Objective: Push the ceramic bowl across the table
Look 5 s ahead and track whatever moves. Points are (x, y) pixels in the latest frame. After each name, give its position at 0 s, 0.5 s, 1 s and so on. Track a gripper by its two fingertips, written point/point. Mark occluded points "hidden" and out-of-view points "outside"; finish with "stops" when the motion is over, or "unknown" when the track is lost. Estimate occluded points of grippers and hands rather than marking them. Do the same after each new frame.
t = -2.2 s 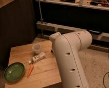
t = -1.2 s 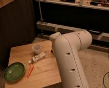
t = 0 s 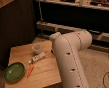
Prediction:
robot's right gripper: (55, 53)/(56, 53) (55, 53)/(56, 53) (55, 53)/(56, 53) (54, 52)/(55, 52) (52, 49)/(53, 49) (42, 49)/(44, 49) (30, 56)/(31, 56) (26, 60)/(27, 59) (24, 59)/(25, 58) (17, 59)/(18, 58) (15, 63)/(16, 62)

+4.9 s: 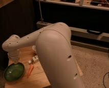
green ceramic bowl: (14, 72) (14, 72) (14, 72) (14, 72) (14, 72) (14, 72) (17, 71) (20, 70) (24, 68) (26, 67) (30, 66)
orange carrot: (30, 70) (30, 70) (30, 70) (30, 70) (30, 70) (30, 70) (30, 70) (31, 70) (34, 69) (36, 69) (40, 70)
small white bottle: (38, 58) (38, 58) (38, 58) (38, 58) (38, 58) (38, 58) (38, 58) (38, 58) (40, 57) (41, 56) (44, 53)
robot's right gripper: (14, 62)/(16, 61) (17, 65)/(18, 64) (17, 68)/(19, 67) (18, 69)/(19, 68) (17, 70)/(18, 69) (18, 69)/(19, 68) (21, 68)/(22, 67) (25, 66)/(26, 65) (30, 63)/(31, 62) (31, 63)/(32, 62) (35, 63)/(36, 62)

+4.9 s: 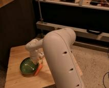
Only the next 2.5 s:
green ceramic bowl: (29, 66) (34, 65) (39, 65) (42, 65) (45, 65) (49, 65)
orange carrot: (39, 69) (43, 72) (46, 75) (46, 75) (46, 76) (47, 75)
small white bottle: (44, 54) (45, 52) (46, 51) stops
robot's right gripper: (35, 63)/(36, 62) (39, 64)/(40, 63) (43, 64)/(44, 63) (47, 63)/(48, 63) (50, 64)/(51, 64) (55, 65)/(56, 65)

